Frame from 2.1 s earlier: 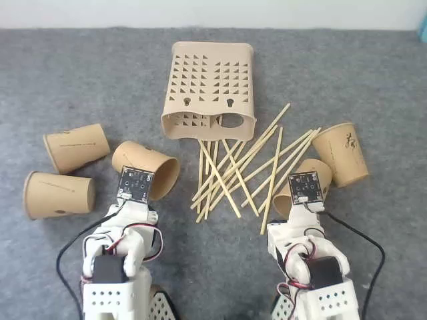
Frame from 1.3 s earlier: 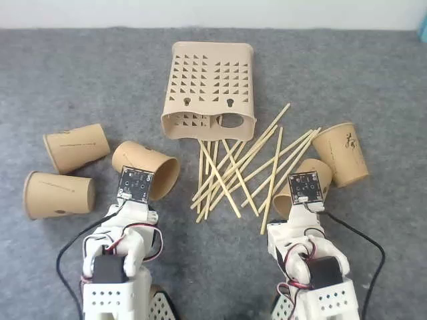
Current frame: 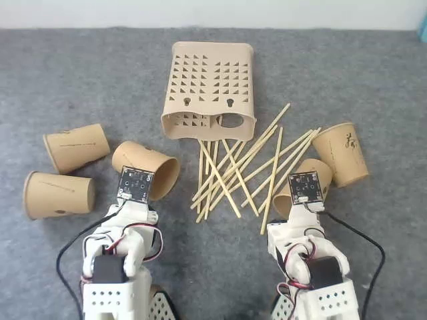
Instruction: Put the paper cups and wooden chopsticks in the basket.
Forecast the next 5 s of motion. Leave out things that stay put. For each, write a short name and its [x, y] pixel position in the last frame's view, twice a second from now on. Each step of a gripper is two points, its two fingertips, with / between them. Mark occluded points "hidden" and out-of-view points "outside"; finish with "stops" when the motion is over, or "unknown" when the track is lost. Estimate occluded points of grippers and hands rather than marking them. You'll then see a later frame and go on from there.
beige plastic basket: [209, 91] [209, 91] [209, 91] [209, 91] [209, 91] [209, 91] [209, 91] [209, 91] [207, 88] [203, 95] [201, 109]
wooden chopstick: [216, 173] [216, 173] [216, 173] [216, 173] [216, 173] [216, 173] [216, 173] [216, 173] [198, 176] [183, 178] [180, 179]
wooden chopstick: [225, 158] [225, 158] [225, 158] [225, 158] [225, 158] [225, 158] [225, 158] [225, 158] [221, 159] [218, 161] [218, 163]
left gripper: [133, 212]/[139, 213] [133, 212]/[139, 213] [133, 212]/[139, 213] [133, 212]/[139, 213] [119, 202]/[130, 203] [107, 180]/[140, 170] [127, 149]/[157, 146] [144, 131]/[172, 129] [150, 116]/[169, 115] [146, 103]/[164, 98] [139, 92]/[164, 82]
right gripper: [304, 215]/[298, 216] [304, 215]/[298, 216] [304, 215]/[298, 216] [316, 215]/[309, 215] [339, 215]/[332, 214] stops

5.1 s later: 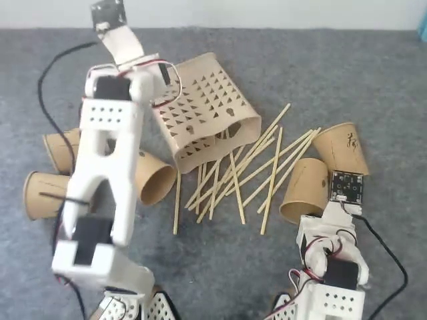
beige plastic basket: [200, 111] [200, 111] [200, 111] [200, 111] [199, 109] [191, 105] [195, 92] [200, 77] [199, 70] [198, 66] [197, 63]
brown paper cup: [145, 173] [146, 171] [146, 171] [144, 171] [141, 171] [125, 165] [125, 162] stops
wooden chopstick: [218, 163] [219, 164] [218, 163] [218, 163] [216, 163] [212, 164] [209, 163] stops
wooden chopstick: [232, 173] [223, 169] [224, 169] [224, 169] [222, 169] [217, 169] stops
left gripper: [137, 90]/[164, 79] [146, 99]/[175, 98] [148, 145]/[177, 151] [148, 163]/[177, 167] [147, 155]/[181, 153] [141, 139]/[175, 140] [148, 114]/[164, 115] [151, 88]/[160, 88] [150, 78]/[159, 77] [151, 76]/[160, 75] [152, 76]/[161, 74]

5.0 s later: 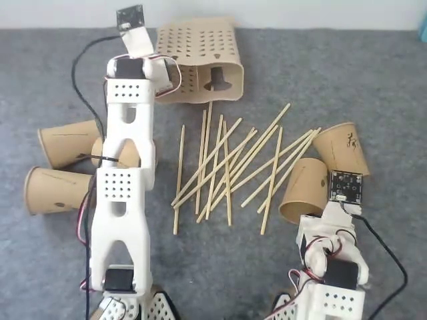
beige plastic basket: [197, 63] [189, 67] [191, 71] [185, 79] [179, 87] [167, 74] [160, 64] [156, 57] [155, 55] [158, 57] [173, 60]
left gripper: [152, 76]/[161, 74] [144, 81]/[153, 80] [143, 79]/[152, 78] [135, 83]/[145, 82] [127, 86]/[136, 84] [118, 74]/[128, 71] [112, 60]/[126, 54] [107, 45]/[128, 35] [100, 52]/[127, 40] [105, 55]/[125, 45] [125, 61]/[139, 56]

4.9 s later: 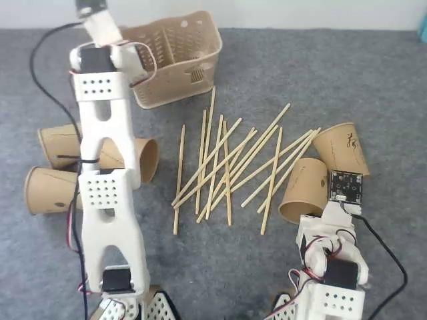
beige plastic basket: [171, 59] [183, 61] [193, 79] [183, 74] [177, 85] [171, 87] [170, 86] [171, 85] [175, 88] [179, 91] [182, 94]
brown paper cup: [305, 191] [305, 191] [305, 191] [310, 191] [319, 190] stops
wooden chopstick: [208, 134] [211, 134] [212, 134] [212, 134] [212, 134] [212, 134] [212, 134] [212, 134] [213, 140] [213, 144] [213, 148]
left gripper: [123, 60]/[137, 55] [135, 65]/[145, 63] [141, 79]/[151, 78] [131, 80]/[140, 78] [128, 87]/[137, 85] [123, 88]/[132, 87] [123, 88]/[132, 87] [123, 88]/[132, 87] [125, 88]/[135, 87] [122, 92]/[144, 93] [102, 97]/[136, 95]
right gripper: [337, 216]/[330, 215] [337, 216]/[330, 215] [337, 216]/[330, 215] [344, 208]/[336, 207] [332, 154]/[315, 153] [308, 93]/[279, 93] [251, 93]/[224, 97] [240, 93]/[215, 99] [239, 90]/[218, 94] [237, 87]/[223, 90] [238, 86]/[228, 88]

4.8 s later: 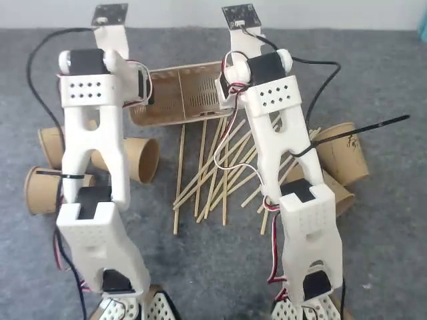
beige plastic basket: [182, 93] [181, 95] [181, 94] [182, 94] [190, 86] [195, 78] [195, 76] [195, 76] [196, 75] [197, 72] [198, 71]
wooden chopstick: [216, 167] [216, 167] [215, 169] [214, 170] [213, 171] [213, 171] [213, 171] [213, 171] [213, 171] [212, 174] [215, 179]
wooden chopstick: [213, 148] [213, 148] [212, 154] [210, 160] [210, 161] [210, 161] [210, 161] [210, 161] [210, 162] [209, 166] [214, 174]
wooden chopstick: [225, 173] [225, 173] [225, 174] [225, 174] [225, 174] [225, 174] [225, 174] [225, 174] [224, 174] [216, 177] [223, 192]
wooden chopstick: [209, 162] [209, 162] [210, 163] [210, 163] [210, 163] [209, 162] [209, 162] [209, 162] [208, 164] [204, 174] [208, 191]
wooden chopstick: [214, 169] [214, 169] [214, 169] [214, 169] [214, 169] [213, 168] [213, 168] [213, 168] [212, 169] [208, 172] [212, 187]
wooden chopstick: [225, 175] [225, 175] [225, 175] [225, 175] [225, 175] [225, 175] [225, 175] [225, 175] [225, 175] [223, 176] [225, 185]
left gripper: [120, 99]/[152, 101] [75, 93]/[111, 85] [80, 122]/[113, 113] [84, 152]/[114, 140] [85, 157]/[115, 145] [88, 161]/[117, 150] [93, 176]/[120, 167] [94, 186]/[119, 178] [91, 185]/[116, 177] stops
right gripper: [238, 85]/[228, 87] [238, 86]/[228, 88] [239, 83]/[229, 85] [240, 81]/[230, 83] [247, 78]/[231, 80] [261, 93]/[237, 96] [263, 126]/[239, 129] [254, 151]/[229, 152] [228, 155]/[203, 153] [222, 150]/[205, 149] [221, 158]/[210, 159]

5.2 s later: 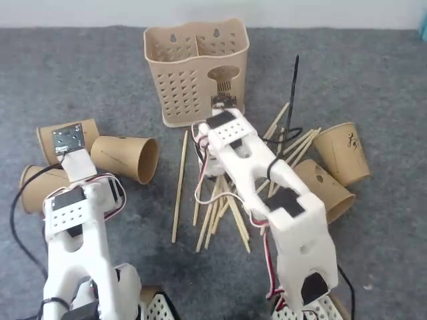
wooden chopstick: [202, 173] [202, 173] [202, 173] [202, 173] [203, 173] [208, 173] [213, 173] [213, 173] [215, 180] [220, 195] [223, 205]
wooden chopstick: [218, 183] [235, 199] [232, 193] [229, 187] [227, 183] [227, 183] [227, 183] [227, 183] [226, 186] [228, 193] [232, 200]
wooden chopstick: [218, 177] [233, 181] [233, 188] [233, 195] [234, 199] [234, 199] [234, 199] [234, 199] [234, 200] [237, 202] [240, 203]
wooden chopstick: [229, 201] [250, 228] [250, 212] [250, 196] [250, 187] [250, 187] [249, 199] [248, 217] [249, 219] [255, 220] [262, 219]
wooden chopstick: [211, 200] [239, 225] [236, 225] [233, 225] [232, 225] [232, 225] [232, 225] [232, 225] [233, 226] [235, 226] [238, 226]
wooden chopstick: [216, 197] [240, 215] [239, 216] [239, 217] [238, 218] [238, 218] [238, 218] [238, 218] [241, 225] [246, 229] [251, 227]
wooden chopstick: [227, 191] [244, 217] [241, 213] [237, 209] [235, 206] [235, 206] [235, 206] [235, 206] [236, 207] [239, 207] [242, 205]
wooden chopstick: [248, 171] [261, 179] [264, 178] [267, 178] [268, 178] [268, 178] [268, 180] [268, 182] stops
wooden chopstick: [270, 163] [275, 167] stops
right gripper: [222, 165]/[213, 166] [238, 185]/[227, 189] [225, 178]/[211, 182] [213, 171]/[195, 175] [206, 167]/[187, 171] [209, 166]/[195, 170] [216, 160]/[203, 164] [221, 155]/[203, 160] [222, 162]/[209, 168] [230, 167]/[218, 173] [244, 164]/[228, 171]

